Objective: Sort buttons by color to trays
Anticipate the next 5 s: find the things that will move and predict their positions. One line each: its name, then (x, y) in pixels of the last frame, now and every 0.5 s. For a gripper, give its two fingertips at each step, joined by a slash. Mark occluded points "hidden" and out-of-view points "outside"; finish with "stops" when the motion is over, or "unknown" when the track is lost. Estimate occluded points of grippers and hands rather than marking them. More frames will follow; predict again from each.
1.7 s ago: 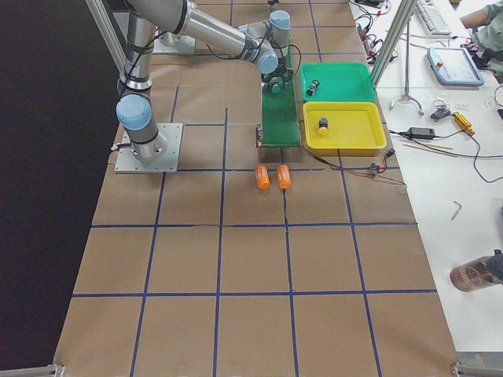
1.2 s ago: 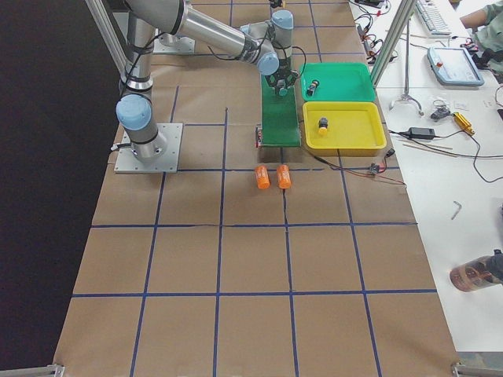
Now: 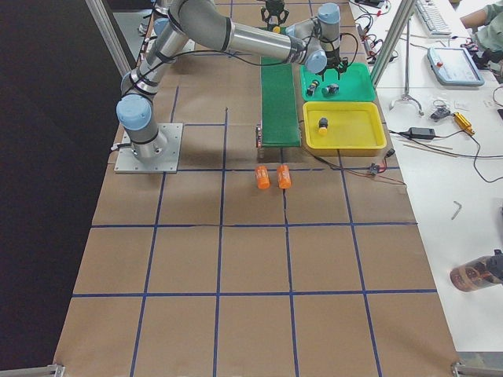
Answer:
yellow push button: (275, 27) hidden hidden hidden hidden hidden hidden hidden (275, 68) (275, 76) (276, 81)
robot's left gripper: (276, 31)/(268, 30) (275, 33)/(266, 32) (275, 34)/(266, 33) (279, 30)/(263, 29) (276, 16)/(259, 15) outside outside outside outside outside outside
robot's right gripper: (324, 80)/(338, 79) (317, 72)/(337, 71) (288, 67)/(308, 70) (266, 69)/(287, 72) (268, 69)/(288, 71) (267, 71)/(287, 72) (265, 70)/(284, 70) (262, 67)/(280, 67) (262, 67)/(280, 67) (265, 75)/(283, 73) (271, 84)/(287, 83)

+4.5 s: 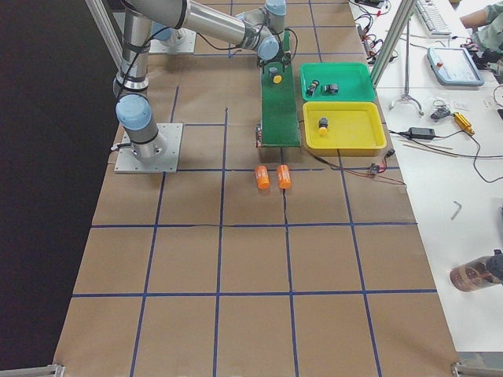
yellow push button: (275, 75) (276, 81) (285, 88) (298, 97) (327, 110) (341, 118) (341, 121) stops
robot's right gripper: (265, 74)/(283, 73) (270, 84)/(287, 83) (279, 92)/(288, 92) (292, 97)/(302, 96) (322, 110)/(332, 109) (338, 116)/(352, 115) (331, 103)/(353, 102) (301, 80)/(321, 90) (279, 65)/(287, 82) (261, 55)/(260, 72) (272, 56)/(271, 72)

